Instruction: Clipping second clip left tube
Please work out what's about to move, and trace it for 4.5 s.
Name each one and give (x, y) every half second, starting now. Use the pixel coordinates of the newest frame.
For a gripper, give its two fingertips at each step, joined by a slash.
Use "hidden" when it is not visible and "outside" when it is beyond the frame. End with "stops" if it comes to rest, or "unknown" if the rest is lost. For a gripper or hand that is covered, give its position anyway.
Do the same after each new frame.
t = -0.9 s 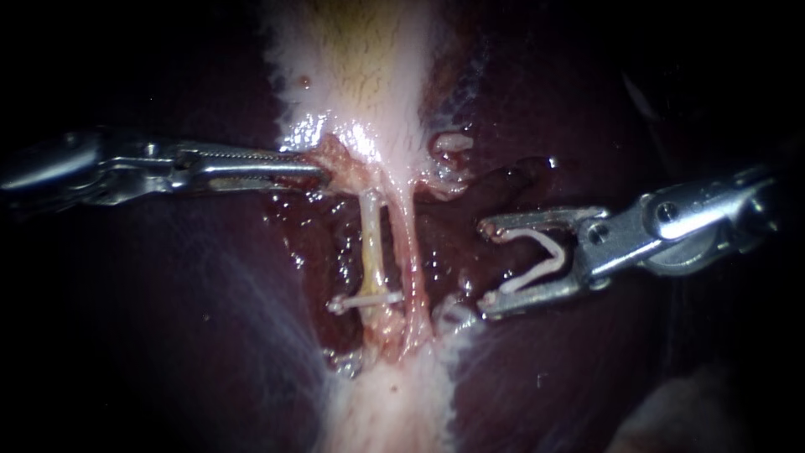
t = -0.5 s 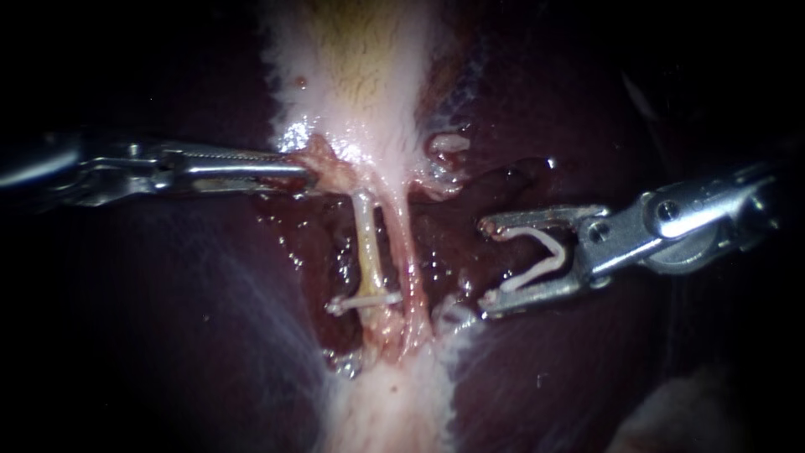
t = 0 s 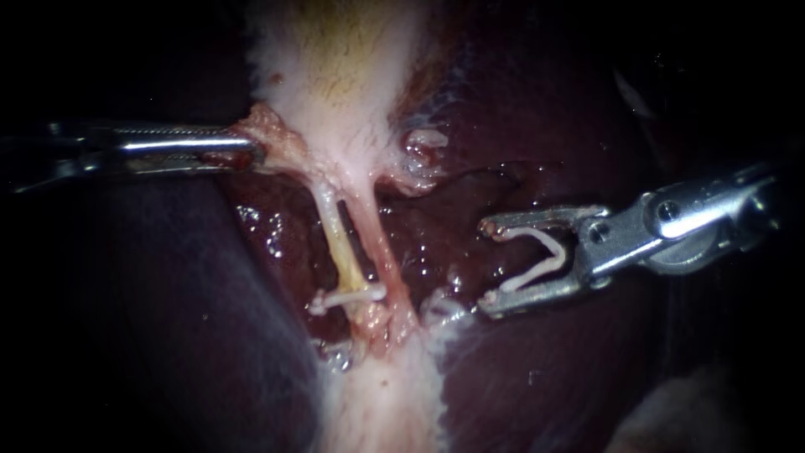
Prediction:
white surgical clip: (530, 260) (477, 278) (426, 283) (387, 289) (367, 299) (347, 308) (339, 325) (333, 344) (327, 340) (321, 321)
right gripper: (482, 226)/(482, 307) (429, 247)/(426, 322) (386, 254)/(380, 327) (354, 264)/(345, 332) (337, 275)/(326, 338) (320, 287)/(307, 344) (304, 305)/(297, 365) (288, 323)/(290, 391) (280, 326)/(283, 380) (276, 319)/(278, 343)

